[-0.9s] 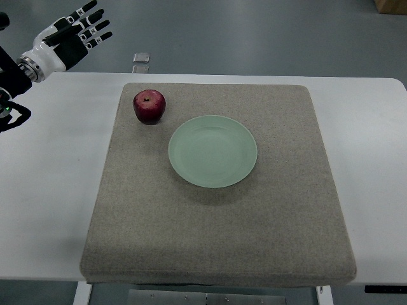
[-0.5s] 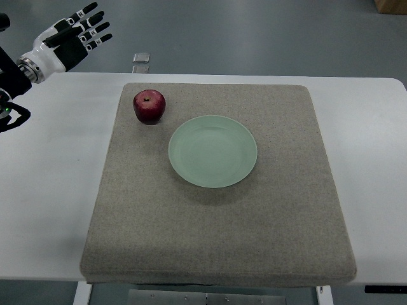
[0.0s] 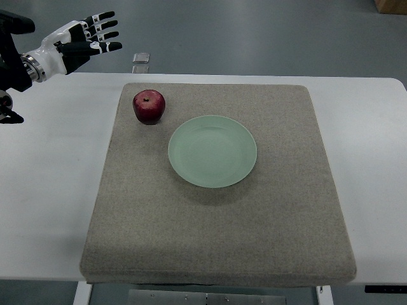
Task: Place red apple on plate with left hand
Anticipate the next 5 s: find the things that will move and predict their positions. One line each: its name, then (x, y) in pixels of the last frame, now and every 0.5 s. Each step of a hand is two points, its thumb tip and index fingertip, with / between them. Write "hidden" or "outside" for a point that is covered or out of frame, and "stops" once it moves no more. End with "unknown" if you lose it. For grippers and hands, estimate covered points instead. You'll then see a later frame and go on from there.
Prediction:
red apple: (149, 107) (149, 107) (149, 107) (149, 107) (149, 107) (148, 104) (165, 102) (199, 121) (211, 141) (212, 146) (217, 157)
black and white robot hand: (121, 46)/(113, 13) (119, 88)/(135, 49) (127, 117)/(155, 74) (147, 127)/(172, 86) (149, 125)/(169, 93) (150, 120)/(166, 95) (165, 120)/(184, 93) (196, 140)/(221, 113) (206, 160)/(232, 134) (205, 158)/(232, 130) (205, 154)/(236, 118)

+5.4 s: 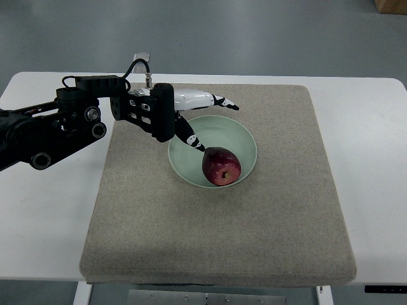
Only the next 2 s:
black and white robot hand: (204, 151)/(238, 109) (189, 95)/(198, 46) (151, 55)/(145, 22) (127, 39)/(120, 30) (121, 36)/(114, 27)

